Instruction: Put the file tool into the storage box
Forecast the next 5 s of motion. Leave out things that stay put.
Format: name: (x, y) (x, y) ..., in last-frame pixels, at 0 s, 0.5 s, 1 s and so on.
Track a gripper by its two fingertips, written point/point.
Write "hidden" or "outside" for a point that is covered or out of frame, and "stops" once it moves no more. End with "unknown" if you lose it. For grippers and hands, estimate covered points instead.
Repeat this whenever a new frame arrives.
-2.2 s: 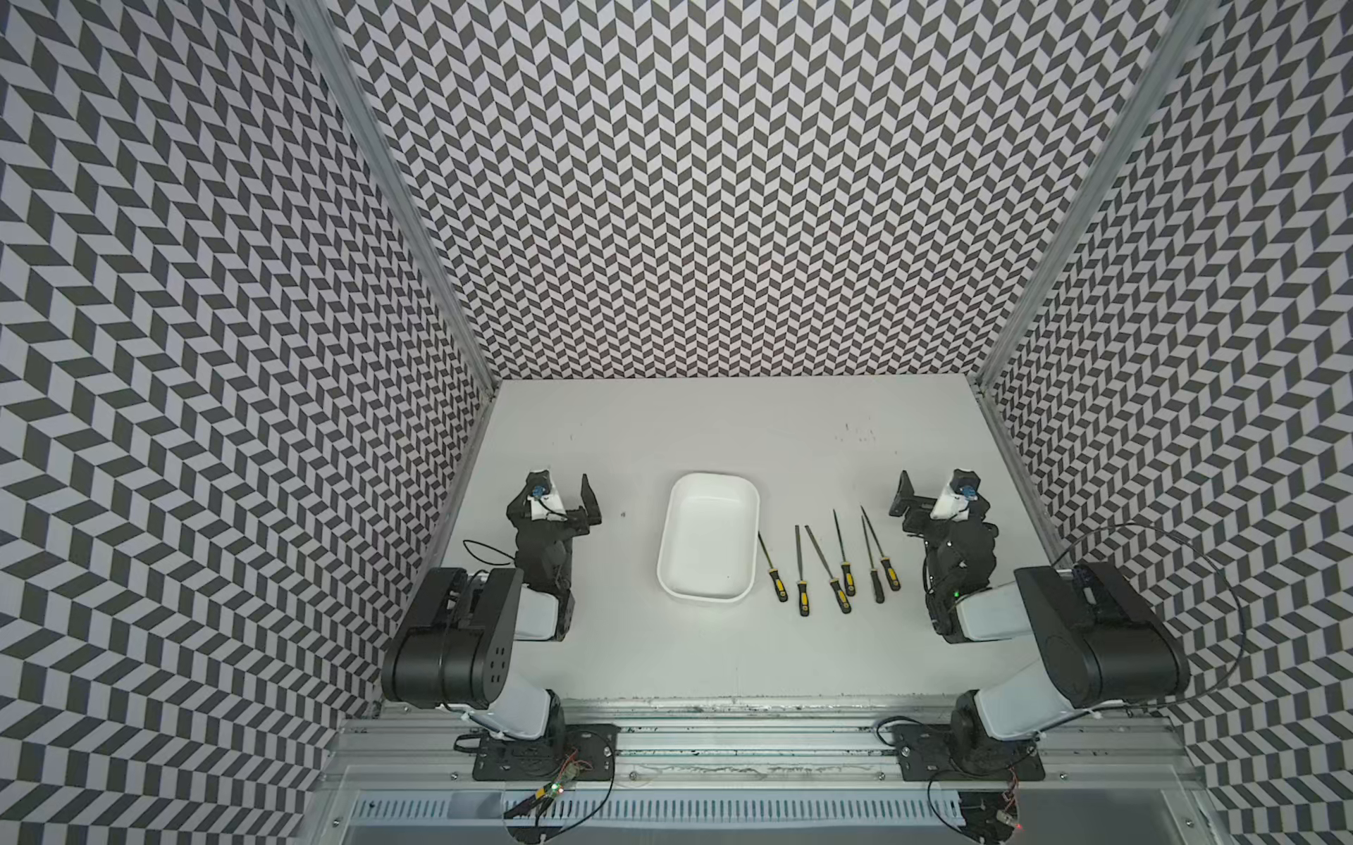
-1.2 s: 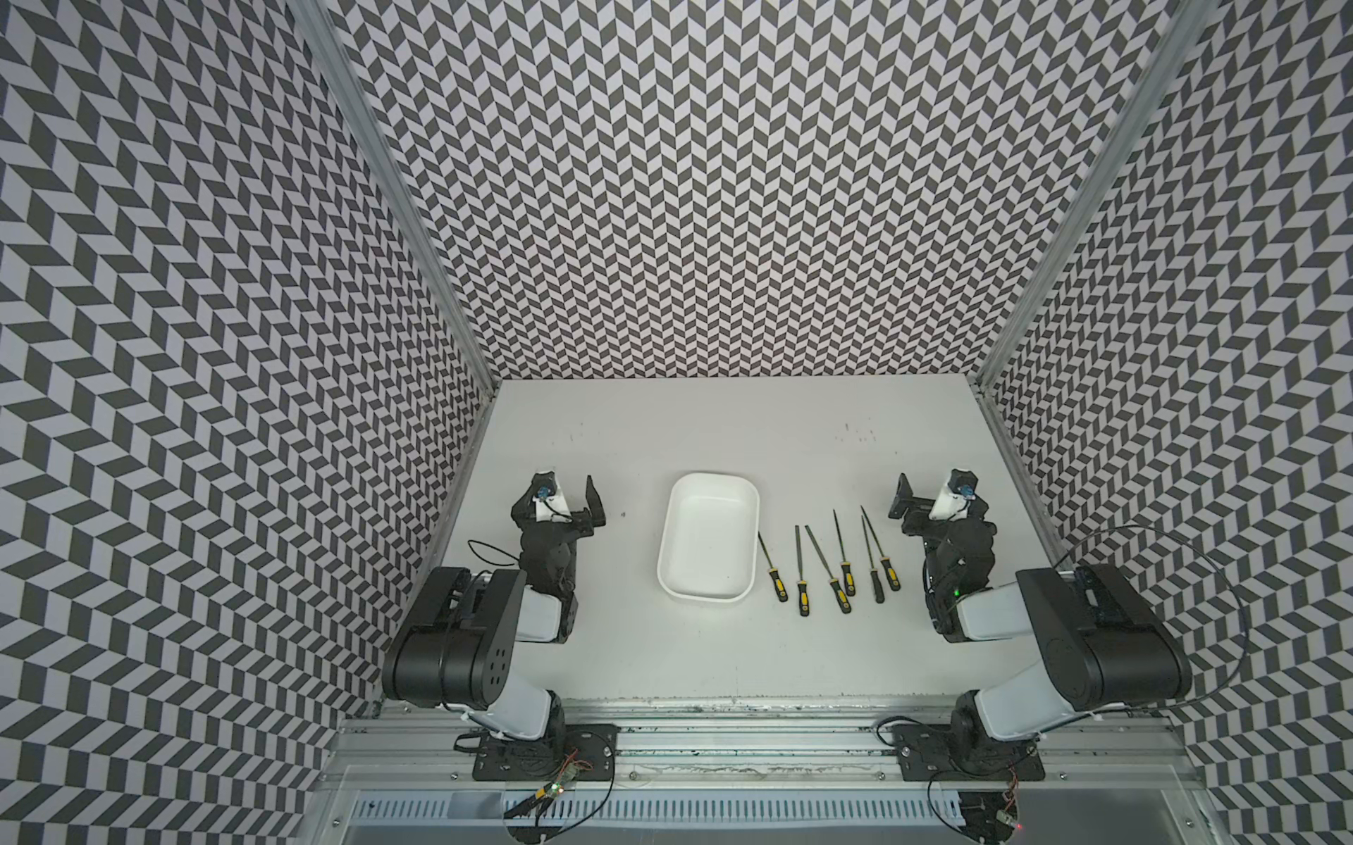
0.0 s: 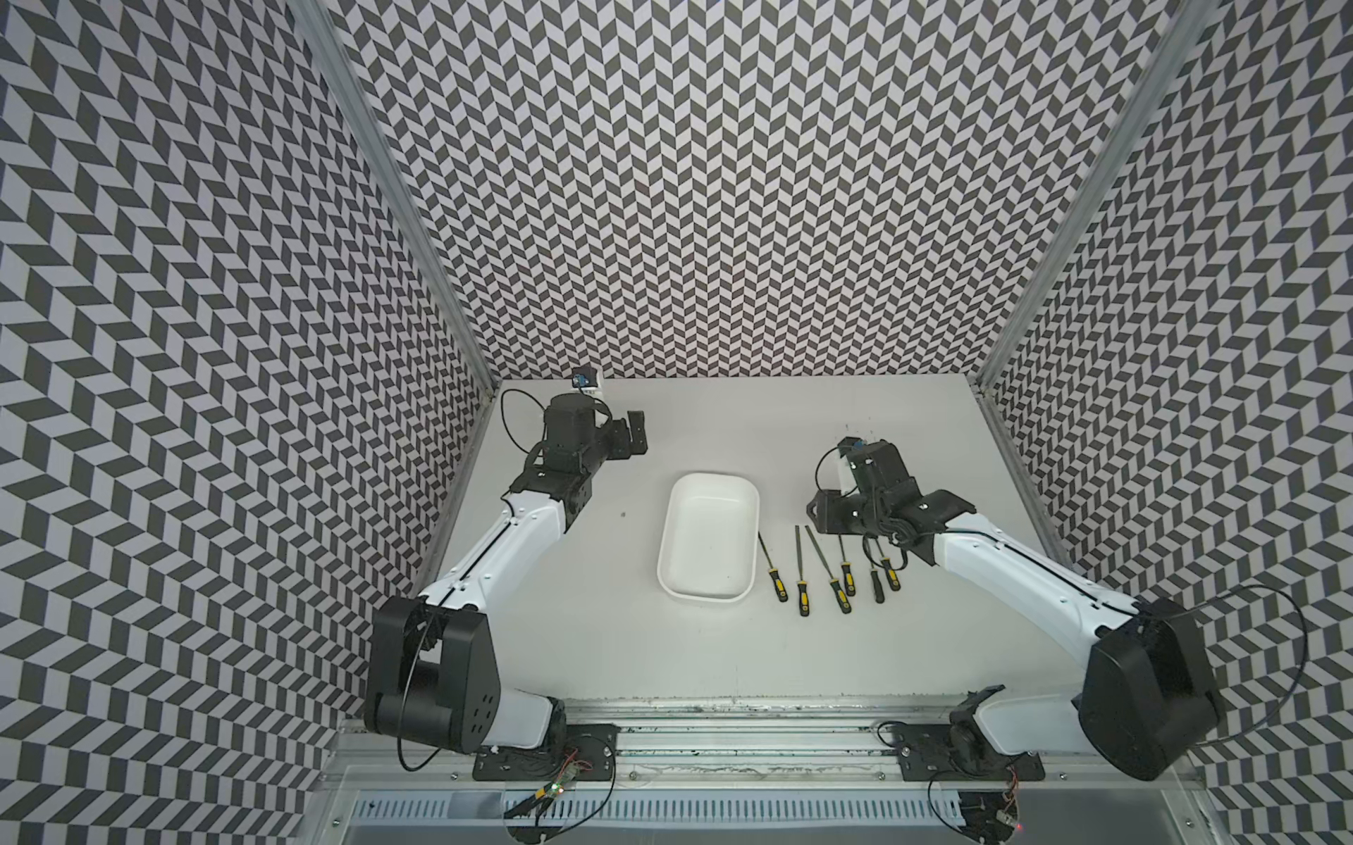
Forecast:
file with black and yellow handle: (801, 570) (801, 570) (801, 570) (801, 570) (798, 559) (783, 536) (730, 483) (710, 453) (707, 447) (708, 444) (700, 482)
robot's left gripper: (590, 418)/(642, 415) (597, 420)/(648, 416) (603, 420)/(654, 416) (606, 423)/(658, 420) (604, 422)/(656, 419) (629, 411)/(677, 412) (673, 412)/(712, 416) (688, 445)/(728, 451) (700, 444)/(727, 445) (724, 442)/(725, 443) (706, 481)/(707, 481)
robot's right gripper: (807, 509)/(830, 510) (796, 592)/(817, 591) (797, 610)/(820, 608) (797, 611)/(820, 608) (804, 598)/(811, 597) (783, 547)/(790, 546) (734, 518)/(740, 517) (715, 486)/(721, 484) (710, 479)/(716, 477) (706, 478)/(719, 476) (752, 435)/(784, 436)

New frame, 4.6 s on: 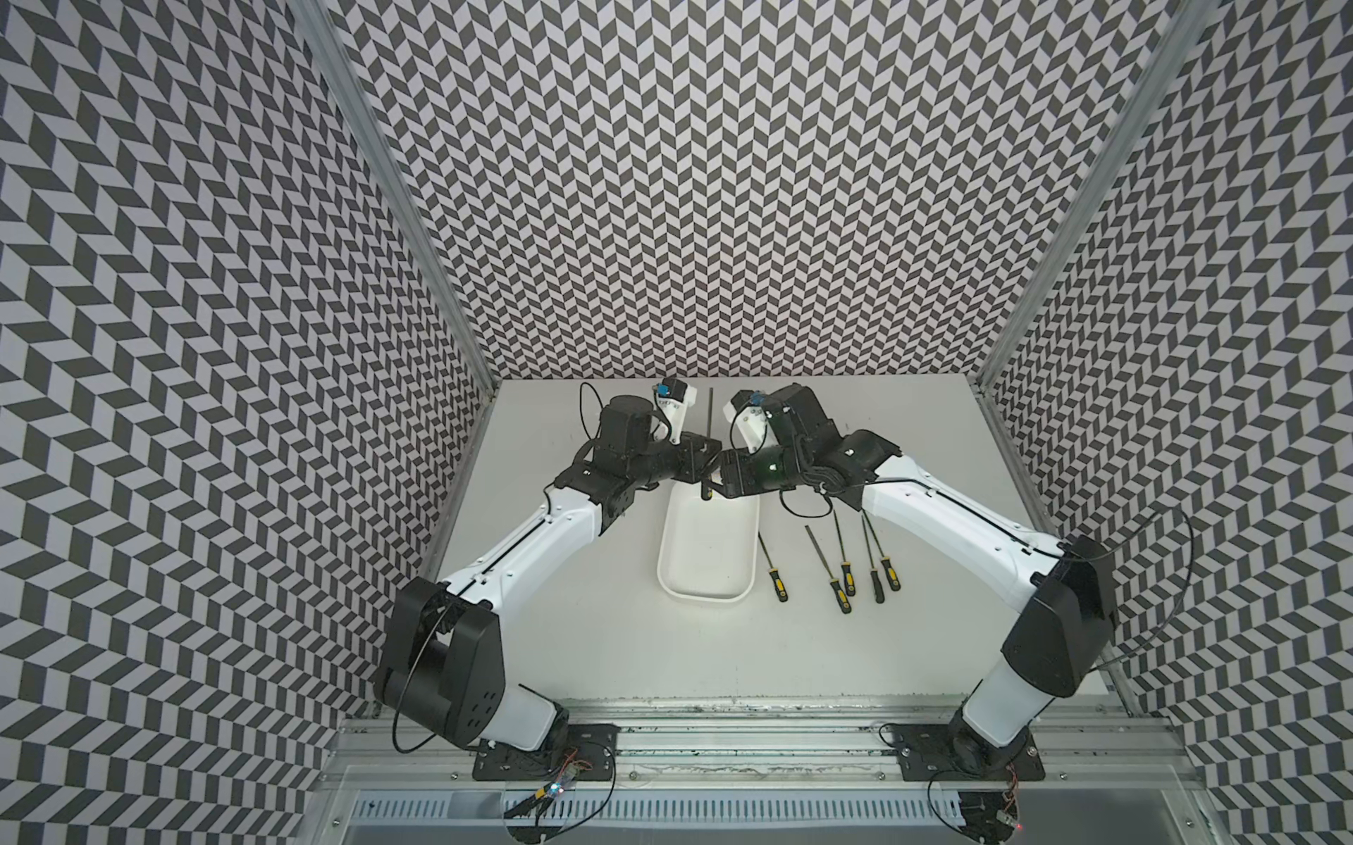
file with black and yellow handle: (708, 444) (698, 492) (715, 549) (733, 546) stops
file with black and yellow handle: (772, 566) (772, 566) (772, 566) (772, 566) (772, 566) (772, 566) (772, 566) (769, 566) (770, 555) (765, 499) (749, 463)
robot's left gripper: (719, 446)/(721, 446) (705, 496)/(707, 496) (721, 555)/(722, 555) (732, 541)/(738, 540) (728, 539)/(746, 539) (708, 463)/(731, 464) (686, 455)/(711, 455) (678, 455)/(704, 454) (677, 454)/(703, 453) (690, 446)/(716, 444) (709, 444)/(733, 443)
robot's right gripper: (702, 478)/(725, 475) (763, 428)/(796, 430) (759, 444)/(790, 446) (764, 450)/(795, 451) (763, 455)/(793, 457) (783, 536)/(812, 536) (769, 579)/(799, 573) (760, 590)/(788, 582) (780, 579)/(788, 577) (776, 504)/(783, 504) (734, 492)/(740, 492)

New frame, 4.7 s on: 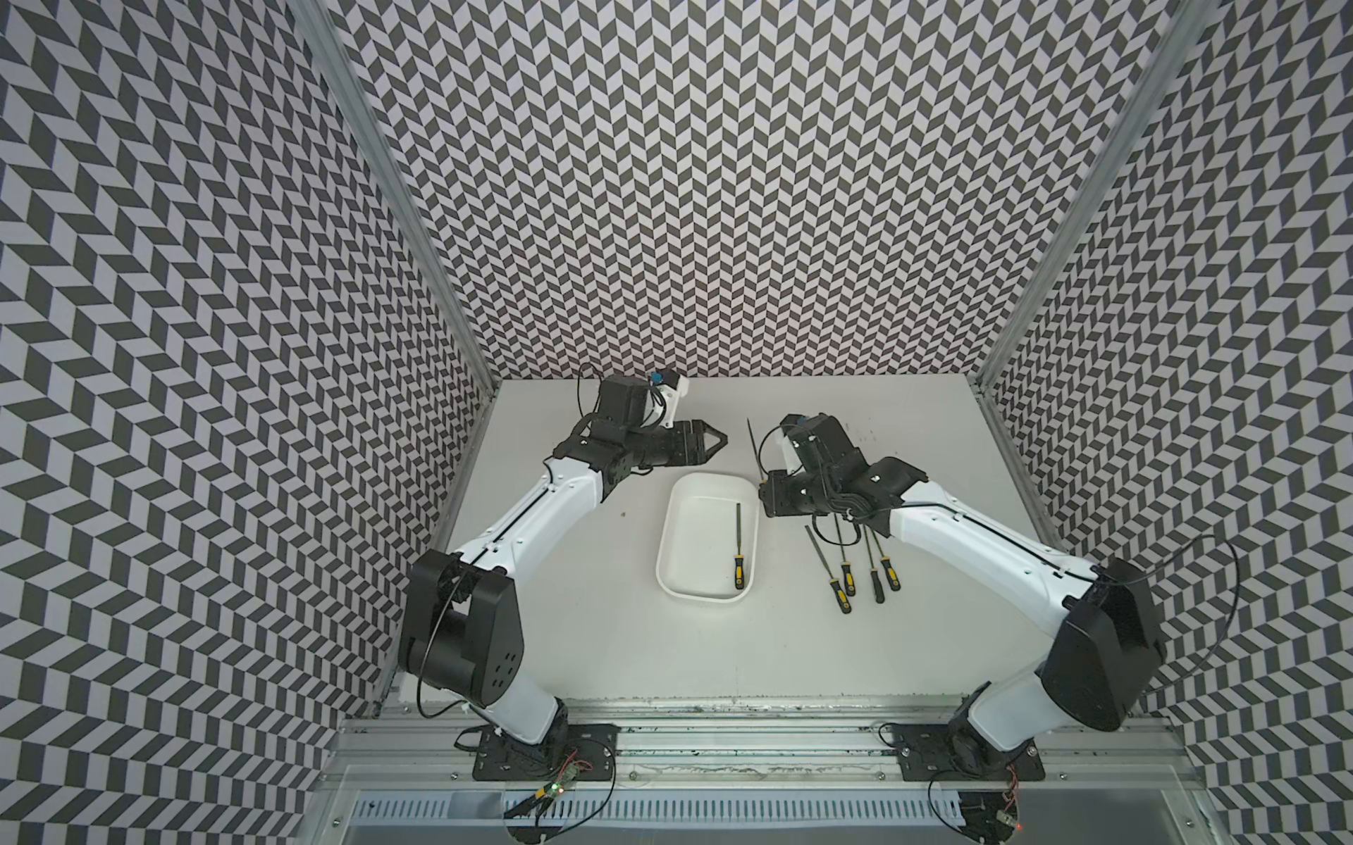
file with black and yellow handle: (761, 467) (741, 460) (721, 453) (716, 469) (722, 501) (727, 532) (729, 545) stops
file with black and yellow handle: (829, 570) (829, 570) (829, 570) (829, 570) (829, 570) (829, 570) (829, 570) (829, 570) (829, 570) (824, 572) (800, 542)
robot's left gripper: (700, 442)/(726, 440) (713, 445)/(736, 443) (734, 444)/(735, 444) (710, 503)/(711, 503) (725, 552)/(727, 552) (727, 541)/(739, 540) (726, 495)/(740, 495) (714, 479)/(728, 480) stops
robot's right gripper: (761, 494)/(767, 494) (725, 477)/(731, 477) (722, 469)/(729, 470) (764, 431)/(794, 436) (767, 444)/(797, 449) (773, 455)/(804, 459) (802, 529)/(833, 532) (821, 576)/(848, 576) (808, 567)/(834, 565) (814, 580)/(836, 577) (812, 563)/(816, 563)

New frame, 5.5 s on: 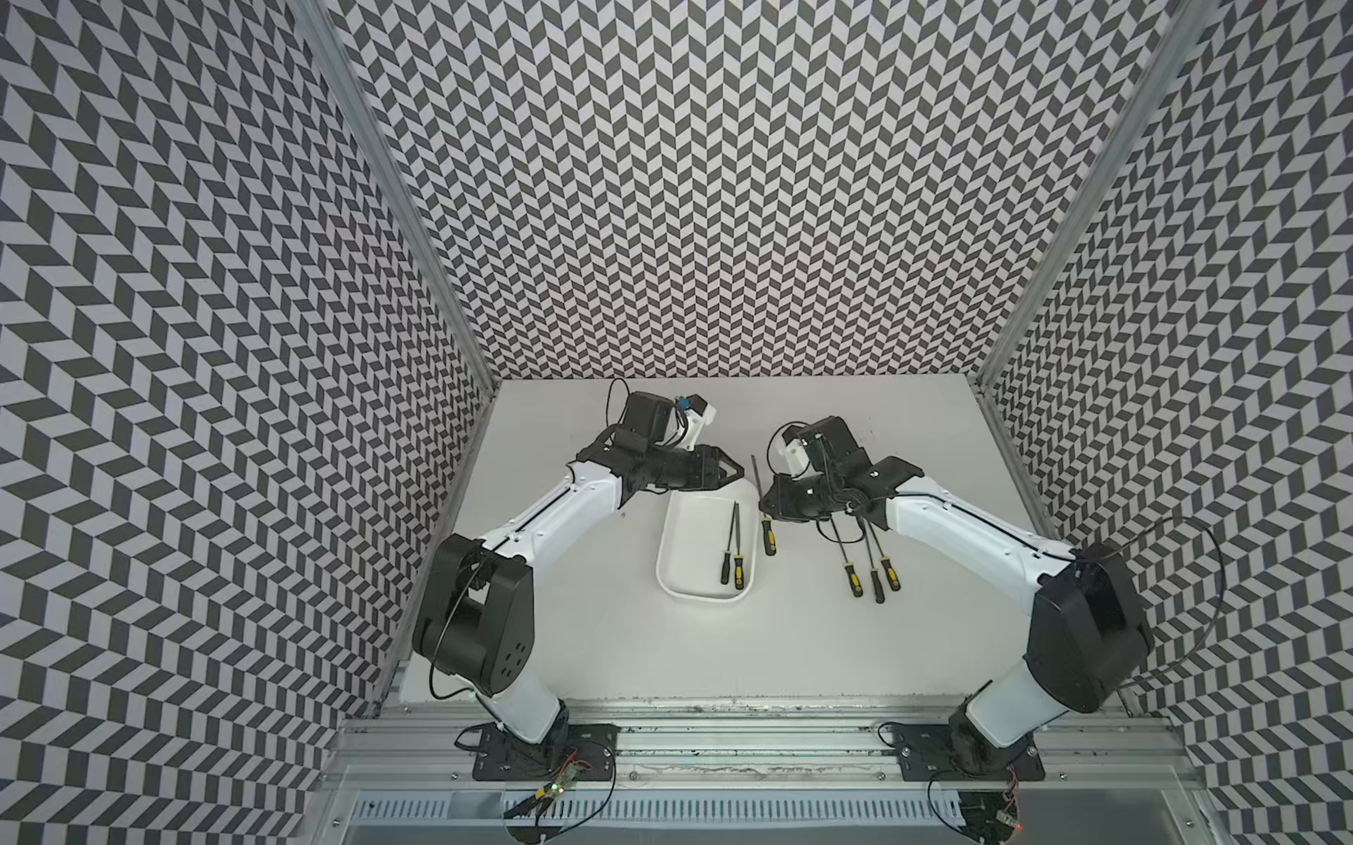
file with black and yellow handle: (761, 505) (736, 488) (725, 496) (713, 535) (715, 553) stops
file with black and yellow handle: (846, 556) (846, 556) (846, 556) (846, 556) (846, 556) (846, 556) (846, 556) (843, 552) (798, 505) (750, 475) (740, 479)
robot's left gripper: (726, 474)/(743, 472) (731, 471)/(749, 470) (739, 478)/(740, 478) (722, 519)/(723, 519) (721, 539)/(731, 540) (719, 509)/(742, 510) (714, 480)/(739, 482) (709, 481)/(733, 481) (716, 476)/(742, 475) (730, 480)/(754, 478) (749, 479)/(750, 479)
robot's right gripper: (759, 506)/(763, 507) (733, 488)/(737, 489) (723, 483)/(741, 486) (740, 467)/(762, 471) (745, 472)/(767, 476) (785, 499)/(809, 503) (819, 543)/(844, 544) (845, 572)/(858, 572) (794, 518)/(799, 519) (746, 497)/(750, 498) (738, 502)/(742, 503)

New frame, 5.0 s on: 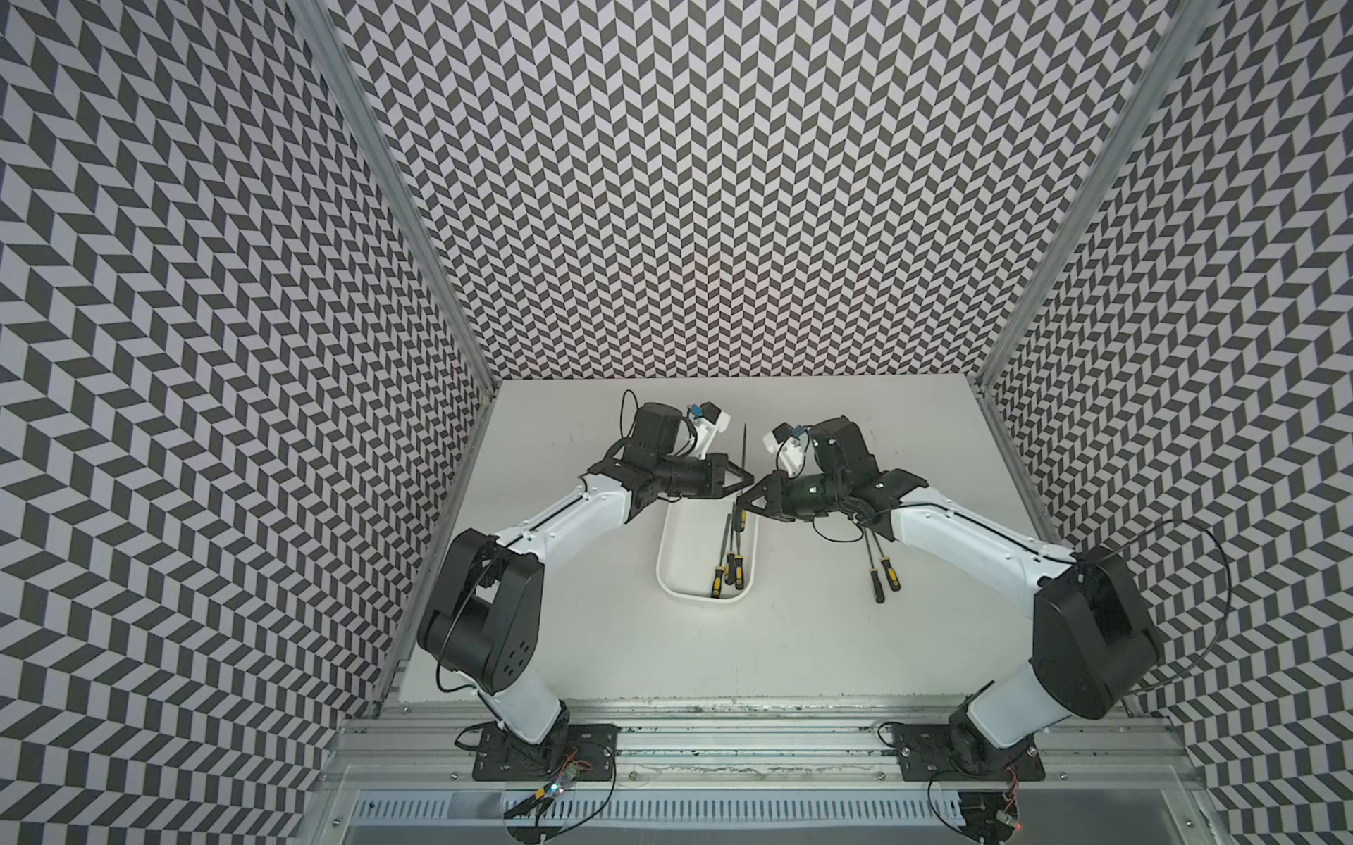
file with black and yellow handle: (742, 477) (717, 505) (704, 537) (708, 547) stops
file with black and yellow handle: (871, 560) (871, 560) (871, 560) (871, 560) (871, 560) (871, 560) (871, 560) (871, 560) (861, 554) (813, 524) (765, 494)
file with black and yellow handle: (879, 549) (879, 549) (879, 549) (879, 549) (879, 549) (879, 549) (879, 549) (879, 549) hidden hidden (913, 558)
robot's left gripper: (749, 479)/(750, 479) (725, 507)/(726, 507) (709, 540)/(710, 540) (708, 539)/(723, 540) (716, 515)/(732, 516) (707, 482)/(725, 482) (707, 482)/(725, 482) (707, 481)/(725, 482) (708, 481)/(726, 481) (725, 474)/(745, 474) (733, 475)/(745, 475)
robot's right gripper: (739, 501)/(742, 503) (747, 480)/(770, 484) (763, 485)/(785, 491) (769, 486)/(791, 491) (791, 484)/(814, 491) (849, 546)/(876, 552) (864, 571)/(890, 577) (858, 583)/(884, 588) (857, 583)/(864, 584) (760, 511)/(765, 513) (732, 508)/(736, 510)

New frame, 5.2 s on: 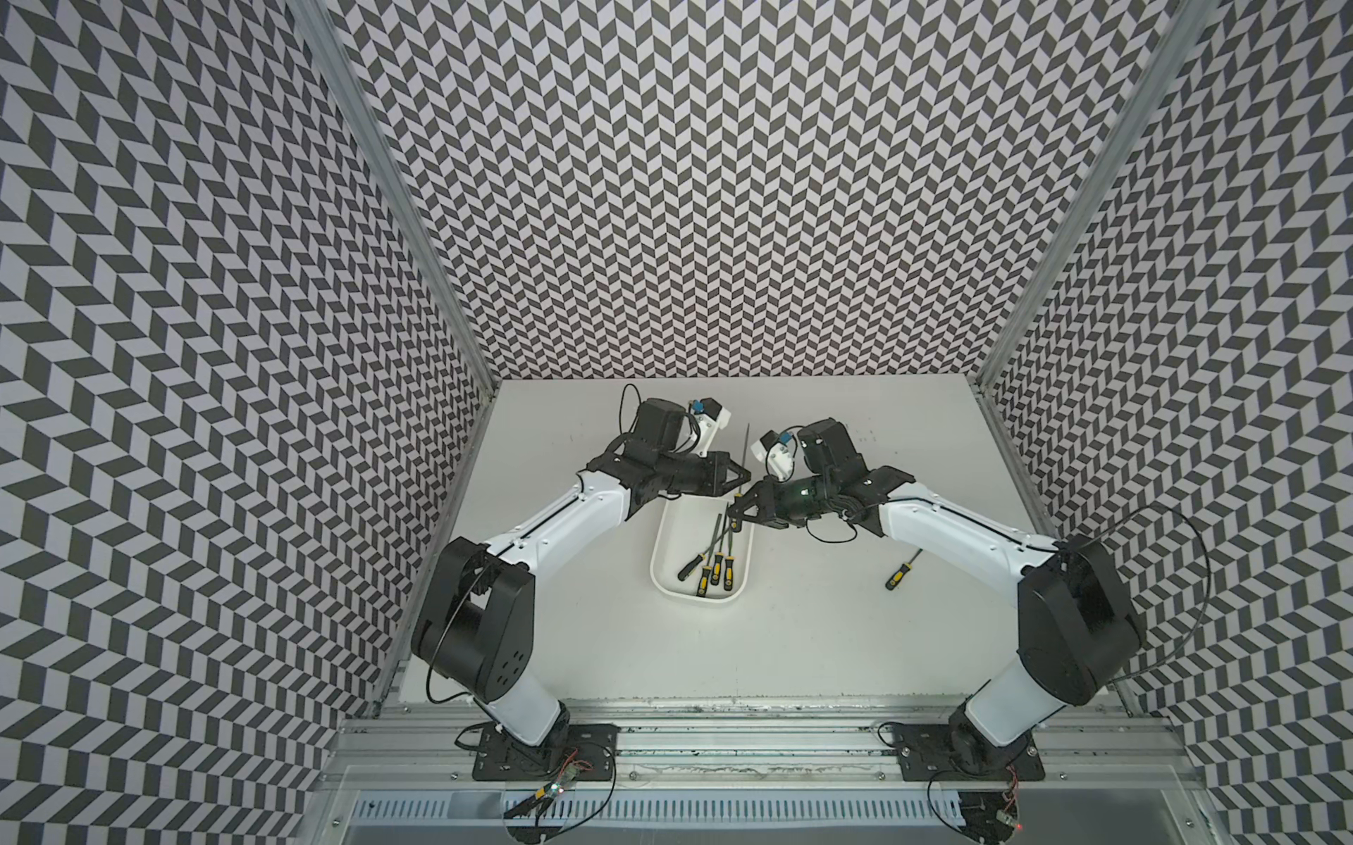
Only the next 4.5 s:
file with black and yellow handle: (742, 480) (701, 512) (690, 533) (681, 547) stops
file with black and yellow handle: (913, 558) (913, 558) (913, 558) (913, 558) (913, 558) (913, 558) (913, 558) (906, 551) (824, 515) (751, 480)
robot's left gripper: (745, 475)/(746, 475) (703, 513)/(704, 513) (689, 531)/(691, 531) (679, 539)/(691, 543) (692, 492)/(711, 496) (698, 475)/(718, 480) (698, 484)/(717, 489) (700, 485)/(718, 490) (705, 478)/(722, 479) (725, 476)/(741, 477)
robot's right gripper: (730, 511)/(735, 513) (744, 490)/(763, 496) (759, 496)/(777, 504) (771, 495)/(789, 504) (811, 496)/(835, 507) (870, 540)/(897, 553) (888, 569)/(915, 585) (891, 576)/(896, 579) (813, 538)/(819, 540) (746, 512)/(751, 512)

